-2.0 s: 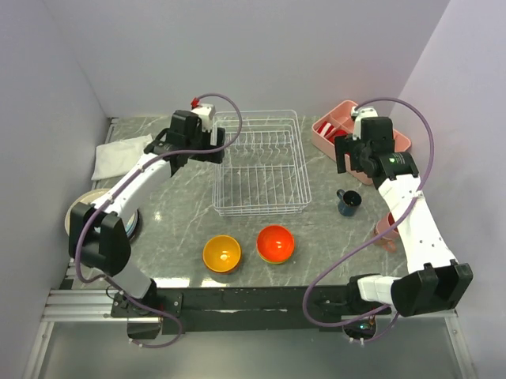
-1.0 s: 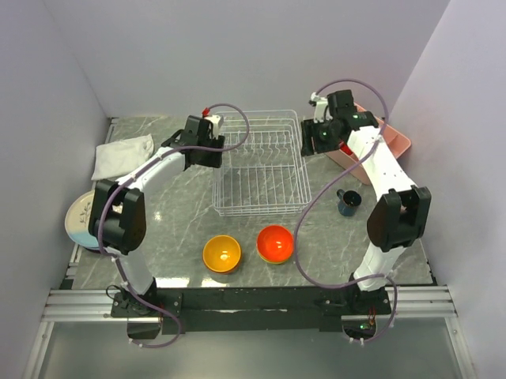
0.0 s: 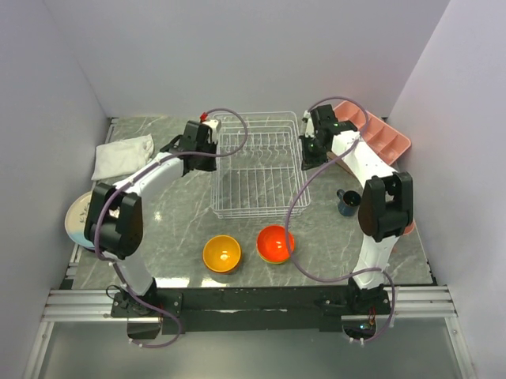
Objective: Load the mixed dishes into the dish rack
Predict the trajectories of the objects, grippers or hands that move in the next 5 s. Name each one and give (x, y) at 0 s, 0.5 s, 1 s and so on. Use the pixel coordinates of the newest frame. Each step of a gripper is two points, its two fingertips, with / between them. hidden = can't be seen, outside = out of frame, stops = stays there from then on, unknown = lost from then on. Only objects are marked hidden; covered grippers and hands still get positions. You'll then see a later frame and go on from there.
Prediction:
dark blue mug: (349, 203) (349, 203) (349, 203) (346, 198) (331, 167) (315, 137) (297, 111) (266, 108) (260, 116) (256, 123) (252, 126)
robot's left gripper: (213, 165)/(215, 166) (194, 155)/(219, 161) (194, 138)/(219, 144) (196, 135)/(221, 142) (196, 135)/(221, 142) (198, 130)/(223, 137) (222, 105)/(232, 107) (242, 123)/(247, 121) (243, 120)/(247, 118) (243, 107)/(247, 111) (243, 110)/(247, 114)
robot's right gripper: (304, 169)/(304, 169) (329, 164)/(349, 158) (348, 201)/(354, 196) (343, 201)/(351, 195) (341, 207)/(345, 204) (342, 173)/(342, 173) (291, 122)/(291, 122) (268, 108)/(268, 108) (266, 115)/(266, 115) (256, 126)/(256, 126) (253, 131)/(253, 131)

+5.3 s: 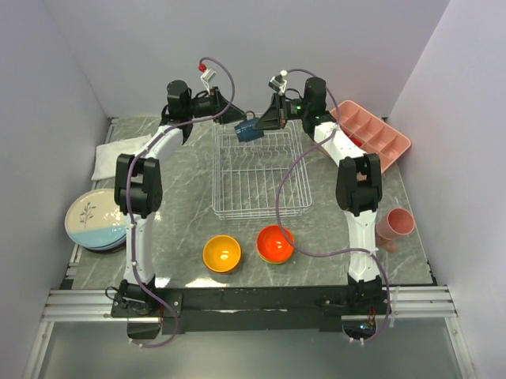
dark blue mug: (249, 129) (245, 134) (244, 136) (239, 134) (239, 112) (244, 110) (244, 116) (244, 119) (243, 121) (242, 124) (245, 127)
robot's left gripper: (244, 114)/(247, 117) (249, 118)/(250, 118) (246, 123)/(247, 123) (240, 122)/(241, 122) (233, 100)/(234, 99) (236, 104)/(237, 102) (235, 111)/(236, 110) (230, 113)/(230, 112) (233, 116)/(234, 114) (232, 121)/(232, 120) (235, 122)/(236, 120)
robot's right gripper: (252, 128)/(252, 128) (248, 133)/(248, 133) (248, 134)/(248, 134) (258, 118)/(260, 121) (248, 137)/(258, 125) (251, 117)/(265, 97) (244, 127)/(257, 105) (237, 132)/(246, 111) (236, 135)/(245, 114) (235, 136)/(243, 118) (235, 139)/(244, 118)

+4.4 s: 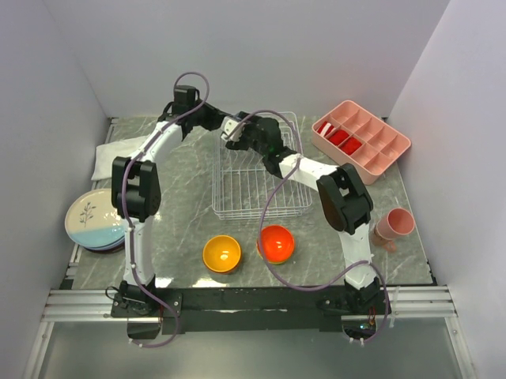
robot's left gripper: (231, 118)/(232, 117) (235, 123)/(236, 121) (236, 123)/(237, 121) (230, 129)/(239, 109) (207, 104)/(216, 86) (187, 113)/(202, 100) (187, 129)/(203, 118) (186, 129)/(203, 117) (186, 129)/(203, 117) (187, 137)/(203, 125) (184, 134)/(200, 121)
robot's right gripper: (235, 133)/(243, 115) (236, 139)/(245, 118) (234, 137)/(242, 119) (235, 134)/(243, 117) (226, 109)/(238, 94) (227, 126)/(239, 114) (222, 120)/(236, 110) (223, 132)/(236, 124) (224, 132)/(237, 123) (229, 140)/(237, 126) (228, 144)/(234, 130)

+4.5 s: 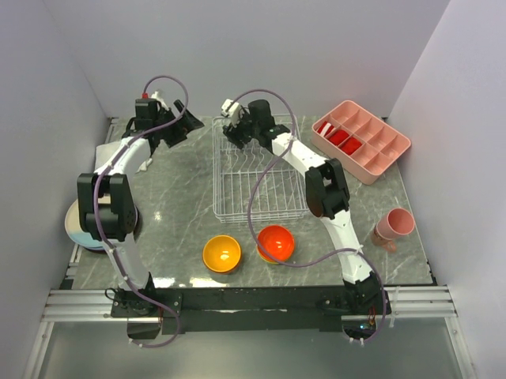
robot's left gripper: (186, 137)/(202, 124) (184, 134)/(200, 121) (184, 133)/(199, 120) (184, 132)/(200, 119) (186, 130)/(201, 119) (202, 130)/(202, 130) (214, 141)/(214, 141) (219, 148)/(219, 148) stops
robot's right gripper: (228, 140)/(236, 127) (228, 144)/(234, 129) (228, 141)/(235, 124) (228, 137)/(236, 119) (227, 128)/(237, 113) (233, 120)/(233, 120) (237, 138)/(237, 138) (242, 135)/(242, 135) (243, 121)/(243, 121) stops

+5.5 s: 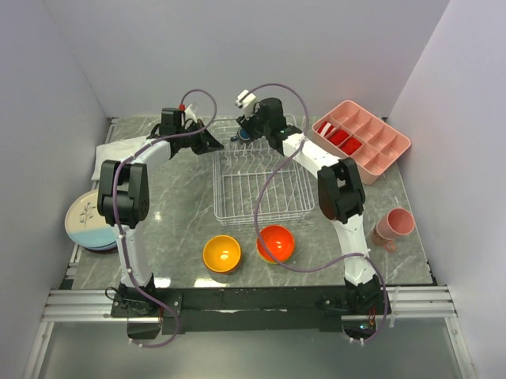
dark blue mug: (244, 135) (244, 135) (244, 135) hidden hidden hidden (228, 137) stops
robot's left gripper: (223, 147)/(223, 147) (223, 147)/(223, 147) (223, 147)/(223, 147) (222, 149)/(222, 149) (221, 150)/(221, 150) (221, 150)/(221, 150) (220, 151)/(220, 151) (218, 148)/(221, 146) (213, 112)/(221, 109) (216, 122)/(224, 122) (193, 125)/(205, 128)
robot's right gripper: (245, 129)/(253, 121) (238, 130)/(257, 119) (231, 131)/(252, 125) (232, 134)/(252, 130) (232, 141)/(252, 136) (232, 140)/(247, 138) (237, 139)/(242, 140) (237, 133)/(258, 133) (308, 117)/(335, 106) (364, 191)/(389, 179) (367, 229)/(388, 221)

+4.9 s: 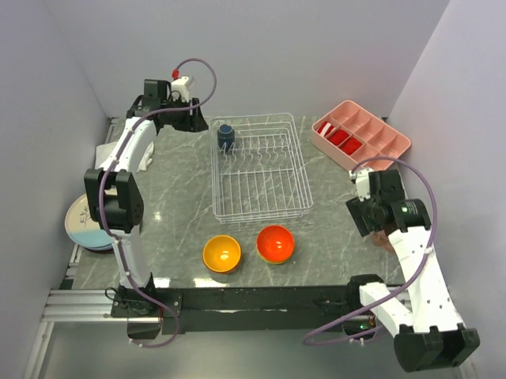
pink plastic cup: (396, 224) (396, 224) (396, 224) (397, 222) (412, 171) (324, 118) (281, 111) (258, 113) (255, 121) (255, 115) (254, 103)
robot's left gripper: (197, 126)/(208, 127) (197, 125)/(209, 128) (201, 125)/(213, 126) (204, 123)/(216, 123) (216, 117)/(230, 118) (234, 118)/(234, 110) (243, 125)/(244, 116) (249, 129)/(250, 122) (249, 131)/(249, 123) (248, 131)/(249, 125) (237, 100)/(245, 102)
robot's right gripper: (365, 227)/(386, 218) (367, 228)/(390, 221) (374, 220)/(390, 217) (386, 217)/(386, 217) (404, 167)/(404, 167) (329, 115)/(329, 115) (284, 100)/(284, 100) (270, 104)/(270, 104) (266, 110)/(266, 110) (268, 109)/(271, 116) (302, 115)/(315, 123)

